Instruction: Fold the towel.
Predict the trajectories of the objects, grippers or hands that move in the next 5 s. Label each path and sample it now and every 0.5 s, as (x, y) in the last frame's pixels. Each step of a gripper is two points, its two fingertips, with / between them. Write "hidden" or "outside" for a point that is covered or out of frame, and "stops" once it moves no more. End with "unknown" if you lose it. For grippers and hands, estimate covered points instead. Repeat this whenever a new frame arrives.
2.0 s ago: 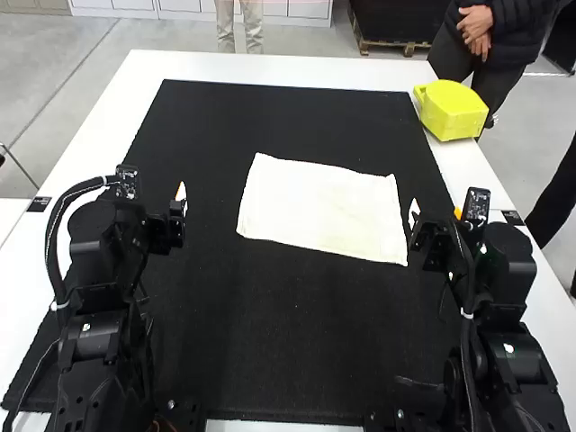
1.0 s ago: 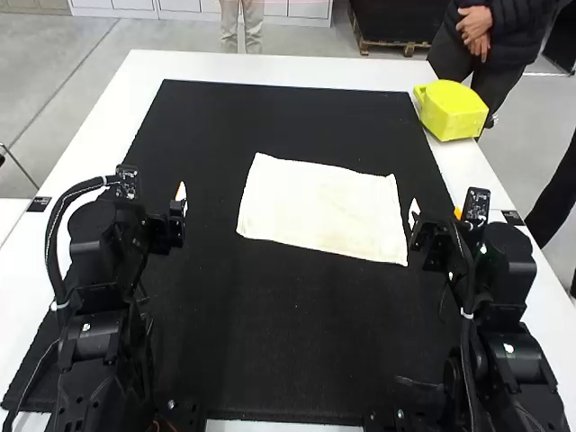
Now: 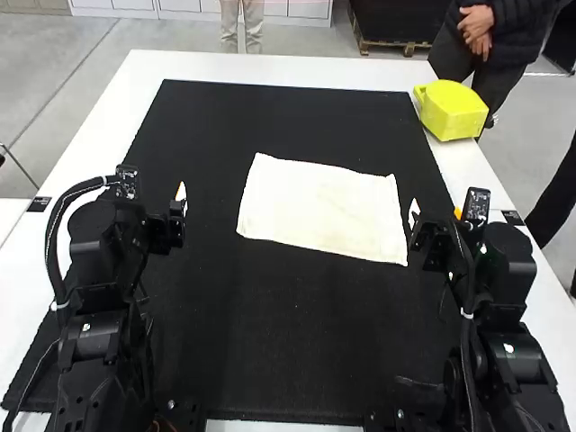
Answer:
robot's left gripper: (135, 184)/(181, 187) (135, 184)/(181, 187) (135, 184)/(181, 187) (135, 184)/(181, 187) (135, 184)/(181, 187) (135, 184)/(181, 186) (135, 184)/(181, 186) (114, 117)/(169, 130) (129, 63)/(174, 61) (189, 138)/(223, 136) (218, 161)/(248, 166)
robot's right gripper: (417, 201)/(459, 203) (417, 201)/(459, 203) (417, 201)/(459, 203) (417, 201)/(459, 203) (417, 201)/(459, 203) (417, 201)/(459, 203) (418, 198)/(462, 193) (444, 140)/(500, 129) (433, 81)/(480, 82) (417, 150)/(455, 159) (391, 173)/(425, 178)

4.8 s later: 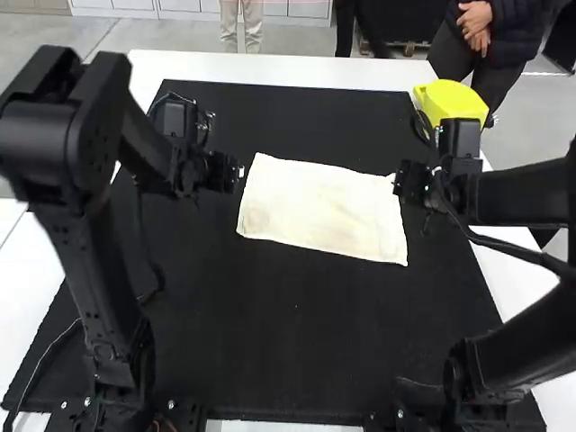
robot's left gripper: (209, 163)/(241, 166) (225, 157)/(254, 163) (235, 172)/(262, 179) (238, 162)/(264, 169) (240, 162)/(266, 169) (242, 165)/(266, 172) (246, 168)/(262, 173) (257, 170)/(257, 170) (255, 154)/(255, 154) stops
robot's right gripper: (398, 173)/(434, 179) (385, 173)/(417, 178) (378, 183)/(408, 187) (373, 181)/(402, 185) (370, 180)/(398, 183) (369, 181)/(397, 183) (378, 185)/(394, 185) (396, 187)/(396, 187) (402, 172)/(403, 173) (388, 175)/(413, 178) (386, 185)/(400, 186)

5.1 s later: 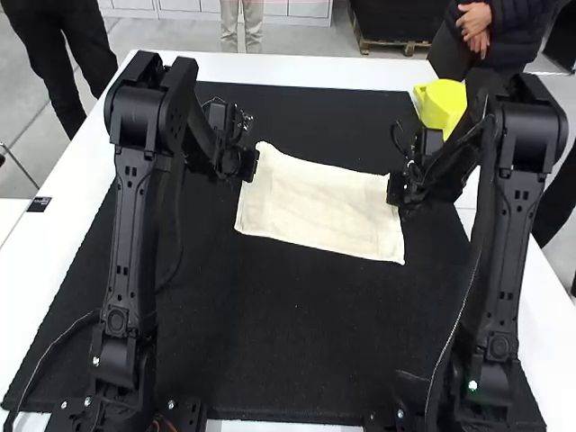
white towel: (320, 205) (319, 203) (318, 200) (318, 203) (318, 208) (316, 218) (314, 225) stops
robot's left gripper: (255, 159)/(255, 159) (255, 159)/(255, 159) (254, 146)/(254, 146) (251, 149)/(251, 149) (246, 154)/(246, 154) (241, 175)/(241, 175) (237, 188)/(237, 188) (235, 196)/(240, 198) (209, 180)/(240, 187) (197, 164)/(230, 168) (196, 158)/(229, 160)
robot's right gripper: (392, 186)/(393, 187) (405, 183)/(405, 183) (406, 175)/(406, 175) (408, 169)/(408, 169) (411, 181)/(411, 181) (408, 204)/(408, 204) (406, 219)/(406, 219) (404, 220)/(408, 221) (394, 225)/(424, 233) (395, 220)/(425, 227) (383, 226)/(412, 230)

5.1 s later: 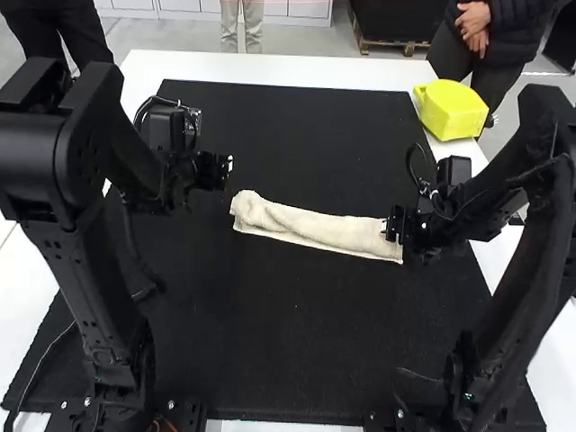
white towel: (316, 229) (316, 229) (312, 224) (308, 220) (303, 216) (292, 214) (284, 212) (282, 214) stops
robot's left gripper: (196, 155)/(229, 157) (195, 154)/(229, 156) (191, 145)/(225, 147) (189, 144)/(223, 146) (178, 144)/(214, 144) (155, 148)/(192, 145) (144, 157)/(182, 152) (144, 161)/(182, 156) (143, 157)/(181, 153) (143, 155)/(181, 151) (143, 150)/(182, 146)
robot's right gripper: (383, 227)/(411, 232) (382, 228)/(410, 232) (400, 224)/(400, 224) (384, 198)/(384, 198) (330, 186)/(330, 186) (296, 184)/(296, 184) (272, 181)/(272, 181) (250, 156)/(268, 155) (285, 125)/(285, 125) (282, 169)/(282, 169) (273, 197)/(273, 197)

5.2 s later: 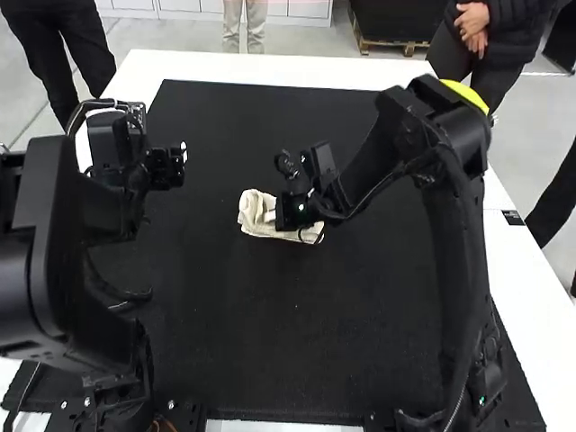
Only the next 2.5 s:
robot's left gripper: (143, 148)/(182, 145) (142, 143)/(182, 140) (136, 113)/(177, 110) (106, 9)/(160, 9) (82, 11)/(149, 17) (86, 57)/(153, 70)
robot's right gripper: (265, 212)/(265, 212) (264, 203)/(264, 203) (294, 94)/(294, 94) outside outside (520, 63)/outside

